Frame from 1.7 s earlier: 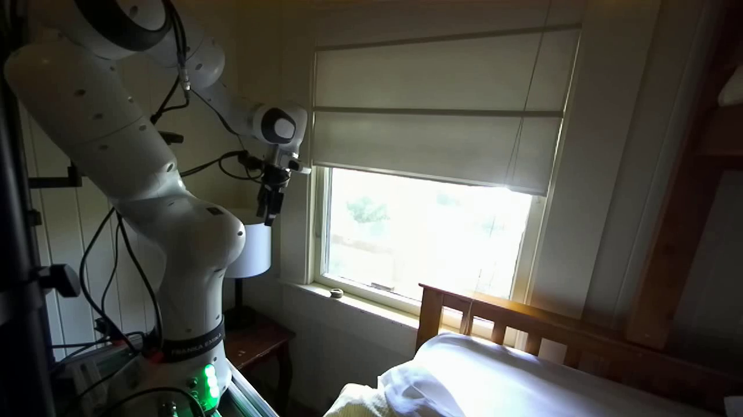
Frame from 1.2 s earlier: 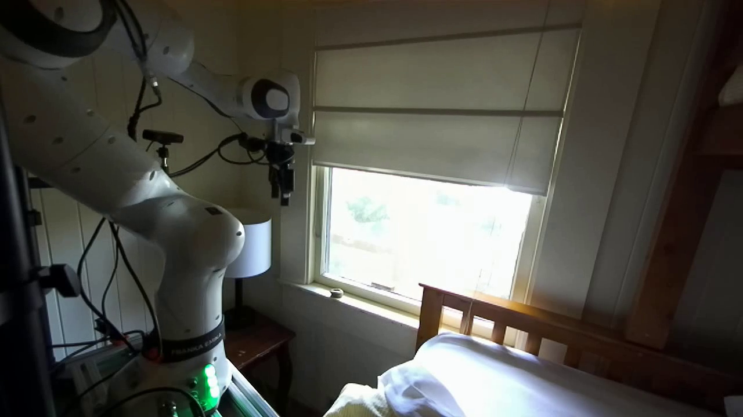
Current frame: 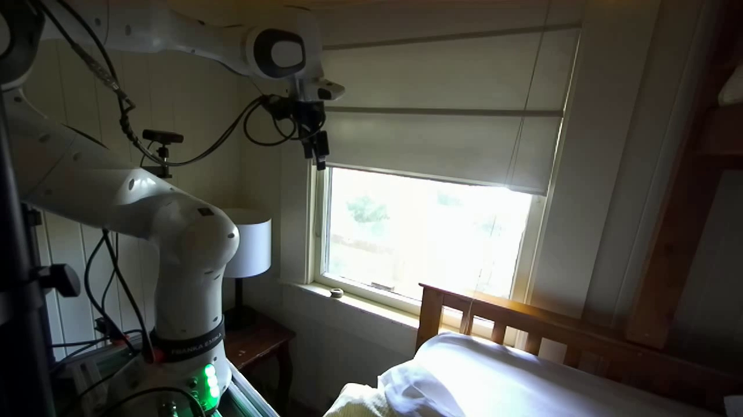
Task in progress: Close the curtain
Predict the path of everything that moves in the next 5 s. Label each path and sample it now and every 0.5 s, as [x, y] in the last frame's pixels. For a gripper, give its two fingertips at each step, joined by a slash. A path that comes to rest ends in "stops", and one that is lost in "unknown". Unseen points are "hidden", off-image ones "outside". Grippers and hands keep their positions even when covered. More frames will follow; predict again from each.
gripper: [323, 169]/[311, 158] [338, 155]/[324, 147] [343, 152]/[330, 144] [383, 125]/[366, 122] [426, 108]/[403, 104] [440, 107]/[418, 102] [458, 109]/[433, 96] [478, 114]/[456, 95] [482, 115]/[455, 98] [511, 117]/[480, 100] [521, 113]/[488, 100]

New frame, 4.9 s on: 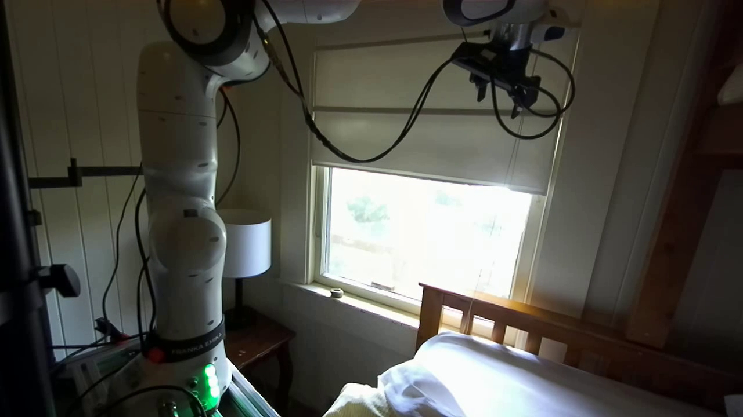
gripper: [515, 117]/[484, 102] [522, 116]/[488, 103] [551, 147]/[516, 133] [560, 146]/[525, 134] [549, 147]/[514, 139] [529, 158]/[497, 151] [523, 163]/[494, 156] [517, 157]/[490, 149] [511, 156]/[489, 148] [520, 155]/[492, 147] [514, 157]/[492, 150]

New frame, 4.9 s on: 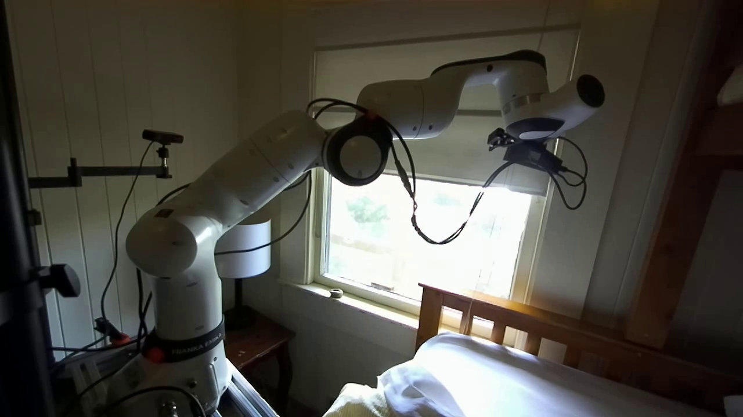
thin blind pull cord: [509, 167] [509, 167] [510, 167] [501, 167] [480, 166] [474, 166] [472, 166] [454, 166] [435, 168] [431, 169] [429, 168]
gripper: [516, 157]/[491, 149] [510, 155]/[499, 152] [517, 149]/[517, 149] [501, 155]/[501, 154] [473, 151]/[473, 150] [470, 148]/[470, 148] [475, 149]/[475, 149] [448, 144]/[448, 144] [428, 142]/[428, 141] stops

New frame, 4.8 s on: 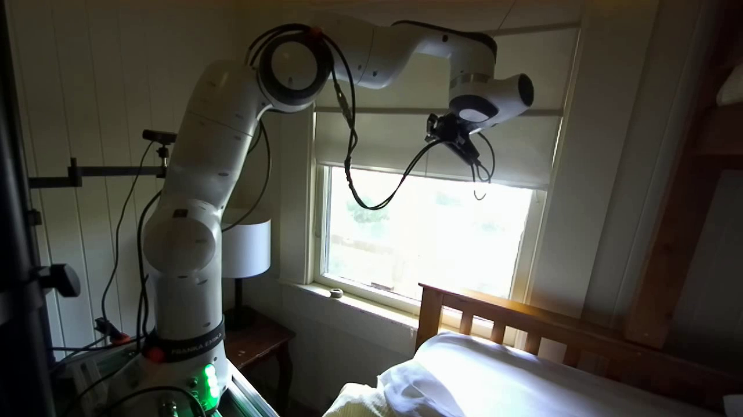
white roman blind: [443, 90] [443, 90] [443, 90] [443, 90] [443, 90] [443, 90] [443, 91] [443, 93] [443, 96] [443, 100] [442, 107]
thin blind pull cord: [432, 169] [424, 165] [413, 159] [416, 155] [418, 156] [418, 156] [420, 154] [430, 151] [435, 144] [441, 139] [453, 129]
gripper: [426, 141]/[426, 141] [421, 134]/[420, 134] [409, 127]/[409, 127] [413, 130]/[413, 130] [414, 131]/[414, 131] [417, 130]/[417, 130] [417, 130]/[416, 130] [434, 110]/[433, 110] [443, 74]/[443, 74] [455, 57]/[455, 57] outside

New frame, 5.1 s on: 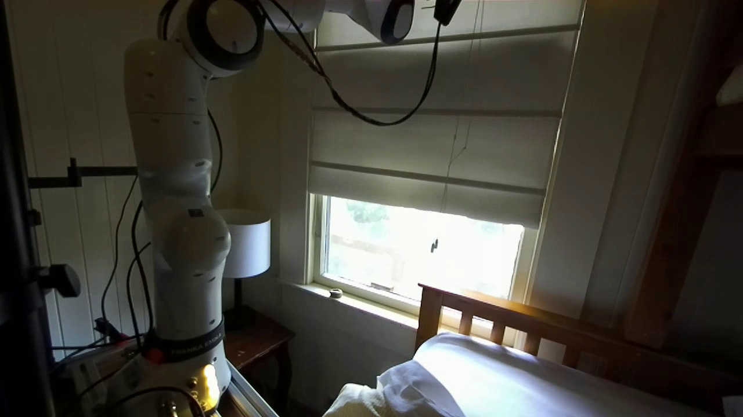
white roman blind: [441, 109] [441, 115] [440, 123] stops
thin blind pull cord: [459, 124] [504, 120] [555, 119] [531, 119] stops
gripper: outside outside outside outside outside/[497, 8] [551, 22]/[521, 48] [552, 40]/[520, 63] [563, 70]/[525, 83] [584, 89]/[542, 100] [572, 120]/[535, 115] [563, 125]/[528, 120]

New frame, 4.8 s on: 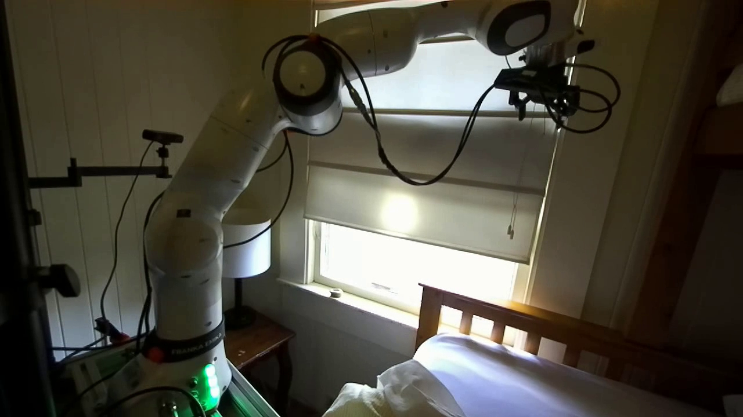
thin blind pull cord: [532, 120] [532, 120] [532, 120] [532, 120] [532, 120] [532, 120] [532, 120] [532, 120] [533, 120] [519, 113] [489, 94]
gripper: [559, 126]/[524, 119] [565, 126]/[530, 122] [560, 140]/[525, 136] [555, 135]/[520, 134] [555, 135]/[521, 134] [549, 137]/[516, 136] [545, 142]/[514, 140] [538, 151]/[518, 148] [530, 163]/[527, 162] [518, 149]/[517, 148] [481, 103]/[481, 103]

